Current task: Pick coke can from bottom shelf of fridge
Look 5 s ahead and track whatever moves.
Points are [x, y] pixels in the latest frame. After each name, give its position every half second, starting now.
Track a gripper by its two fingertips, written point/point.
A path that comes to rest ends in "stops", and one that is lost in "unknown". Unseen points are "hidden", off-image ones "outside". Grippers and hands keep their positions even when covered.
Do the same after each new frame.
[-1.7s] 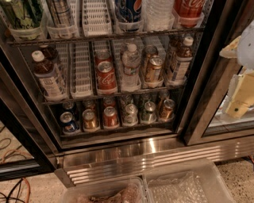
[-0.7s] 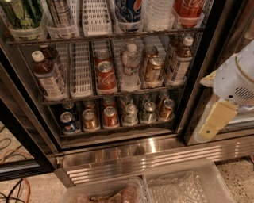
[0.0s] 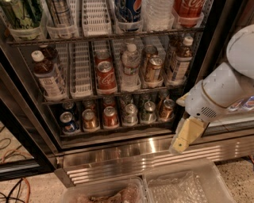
robot gripper with yellow fingers: [172, 152]/[176, 101] [167, 155]/[173, 105] [158, 158]/[168, 112] [148, 162]/[164, 120] [136, 164]/[158, 125] [135, 162]/[159, 122] [126, 162]/[152, 127] [112, 162]/[141, 136] [101, 159]/[132, 137] [96, 157]/[128, 134] [94, 155]/[126, 131]

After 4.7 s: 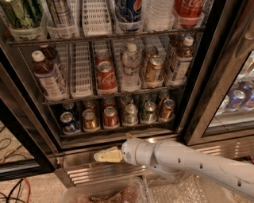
robot gripper with yellow fingers: [94, 157]/[127, 134] [94, 154]/[126, 130] [93, 151]/[124, 126] [93, 148]/[123, 124] [94, 142]/[121, 123] [96, 137]/[120, 121] [97, 133]/[121, 120] [98, 131]/[122, 118] [99, 129]/[121, 116] [98, 127]/[119, 114] [98, 122]/[118, 111]

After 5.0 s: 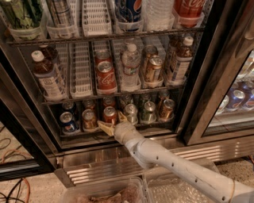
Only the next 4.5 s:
red coke can: [110, 117] [111, 117] [111, 117] [111, 116] [111, 115] [111, 115] [112, 114] [114, 119] [116, 123] [107, 131]
robot gripper with yellow fingers: [98, 122]/[118, 111] [99, 120]/[119, 111] [101, 118]/[119, 111] [101, 117]/[119, 111] [101, 116]/[119, 110] [100, 115]/[119, 110] [101, 115]/[120, 109] [103, 122]/[121, 112] [104, 126]/[123, 115] [95, 136]/[115, 124]

